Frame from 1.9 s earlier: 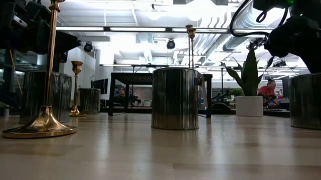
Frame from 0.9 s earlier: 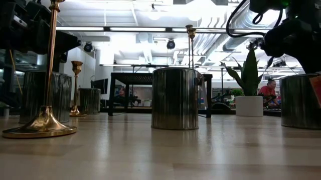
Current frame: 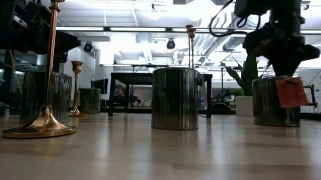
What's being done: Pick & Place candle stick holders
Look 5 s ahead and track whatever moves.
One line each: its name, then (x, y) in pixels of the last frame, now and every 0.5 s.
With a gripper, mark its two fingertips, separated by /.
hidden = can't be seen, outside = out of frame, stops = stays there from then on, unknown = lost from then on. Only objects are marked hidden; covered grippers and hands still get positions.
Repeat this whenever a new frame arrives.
metal can with orange tag: (276, 102) (244, 102) (195, 102) (156, 101) stops
robot's right gripper: (280, 84)/(280, 84) (248, 85)/(248, 85) (199, 83)/(199, 83) (166, 73)/(166, 73) (183, 70)/(183, 70) (207, 53)/(209, 58) (232, 53)/(232, 57) (245, 46)/(242, 52) (247, 48)/(244, 53) (249, 42)/(246, 47) (256, 29)/(251, 34)

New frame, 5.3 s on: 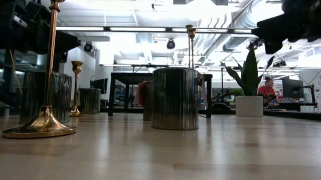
robot's left gripper: (80, 45)/(77, 42) (80, 45)/(77, 42) (80, 45)/(77, 42) (80, 45)/(77, 42) (80, 45)/(77, 42) (80, 45)/(77, 42) (83, 44)/(81, 41) (78, 35)/(78, 32) (78, 49)/(79, 46) (77, 63)/(80, 62) (80, 62)/(83, 61)
robot's right gripper: (256, 26)/(251, 31) (254, 36)/(249, 41) (255, 41)/(251, 45) (254, 48)/(249, 51) stops

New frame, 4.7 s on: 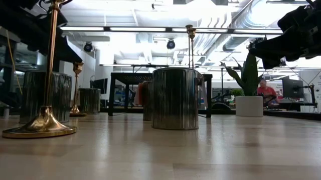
robot's left gripper: (78, 64)/(81, 63) (80, 62)/(83, 60) (79, 58)/(81, 56) (76, 65)/(79, 64) (76, 73)/(79, 73) (81, 72)/(84, 73) (81, 70)/(86, 71) (82, 71)/(85, 71) (82, 72)/(84, 72) (79, 69)/(83, 69) (81, 64)/(86, 64)

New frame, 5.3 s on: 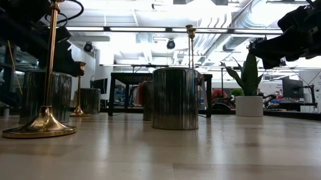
short brass candlestick holder: (79, 89) (79, 89) (79, 89) (79, 89) (80, 89) (82, 77) (87, 58) (94, 40) (118, 37) (141, 42) (157, 49)
robot's left gripper: (78, 73)/(83, 73) (77, 82)/(83, 82) (80, 83)/(86, 83) (82, 85)/(85, 85) (83, 85)/(84, 85) (85, 82)/(86, 82) (91, 60)/(91, 60) (98, 39)/(99, 39) (122, 36)/(122, 36) (146, 41)/(147, 41) (159, 50)/(160, 50)

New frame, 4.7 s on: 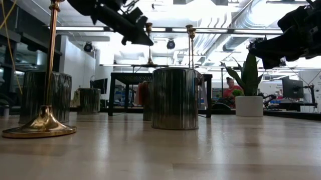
short brass candlestick holder: (149, 45) (161, 50) (167, 53) (172, 57) stops
robot's left gripper: (152, 45)/(153, 45) (164, 53)/(164, 53) (170, 55)/(170, 55) (173, 58)/(174, 58) (173, 59)/(173, 59) (172, 58)/(172, 58) (174, 58)/(174, 58) (175, 58)/(175, 58) (174, 59)/(175, 59) stops

